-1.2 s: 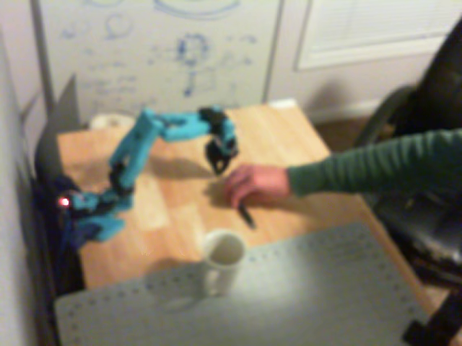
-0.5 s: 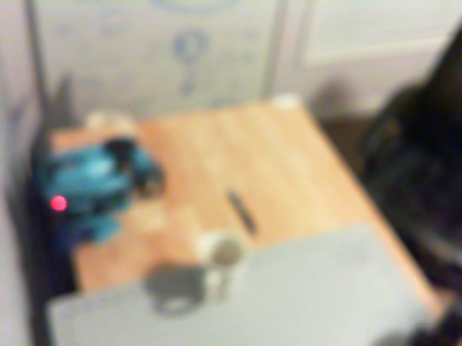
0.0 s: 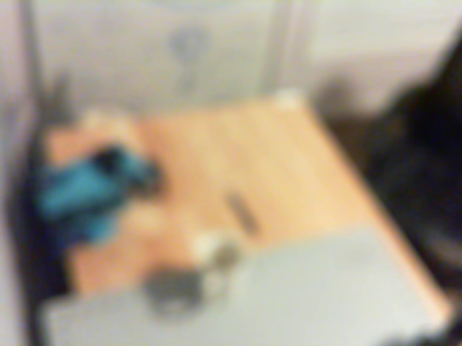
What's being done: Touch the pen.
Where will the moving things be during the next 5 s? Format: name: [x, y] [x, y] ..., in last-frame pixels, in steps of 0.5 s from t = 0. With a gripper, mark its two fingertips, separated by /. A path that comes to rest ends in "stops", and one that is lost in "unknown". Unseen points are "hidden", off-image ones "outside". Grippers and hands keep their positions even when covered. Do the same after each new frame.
robot gripper: [147, 197]/[154, 195] [159, 190]/[165, 188] [171, 183]/[177, 181] [183, 176]/[188, 174] [205, 176]/[210, 174] [225, 178]/[229, 176] [235, 188]/[239, 187] [235, 190]/[239, 187] [232, 193]/[236, 191] [239, 190]/[244, 188] [241, 197]/[246, 195]

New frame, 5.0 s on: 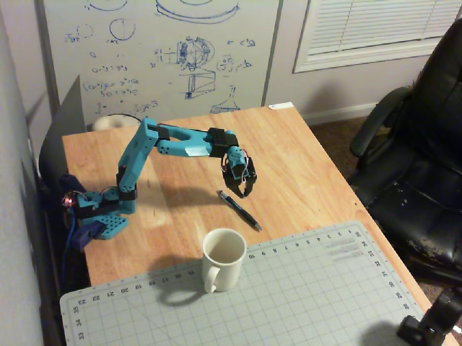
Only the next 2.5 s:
robot gripper: [241, 197]/[246, 195] [242, 200]/[247, 197] [238, 205]/[243, 203] stops

